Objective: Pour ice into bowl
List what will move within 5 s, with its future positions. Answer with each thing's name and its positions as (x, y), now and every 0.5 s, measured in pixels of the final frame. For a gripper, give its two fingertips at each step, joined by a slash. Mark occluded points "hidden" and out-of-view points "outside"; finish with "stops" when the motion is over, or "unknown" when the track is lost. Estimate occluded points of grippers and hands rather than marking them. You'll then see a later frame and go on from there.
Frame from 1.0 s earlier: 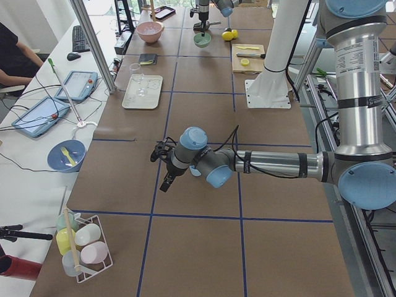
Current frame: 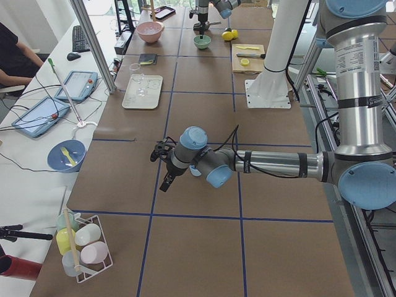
robot's left gripper: (163, 189)/(172, 173) (165, 192)/(174, 175) (163, 206)/(172, 187) (164, 214)/(171, 193) (171, 205)/(177, 184) (169, 210)/(178, 189) (172, 205)/(180, 184) (177, 212)/(183, 191) (179, 216)/(184, 194) (179, 217)/(184, 195) (184, 213)/(188, 191)
robot's right gripper: (201, 40)/(202, 36) (198, 28)/(199, 24) (196, 13)/(194, 8) (198, 11)/(196, 6) (197, 11)/(196, 7) (196, 11)/(195, 6) stops

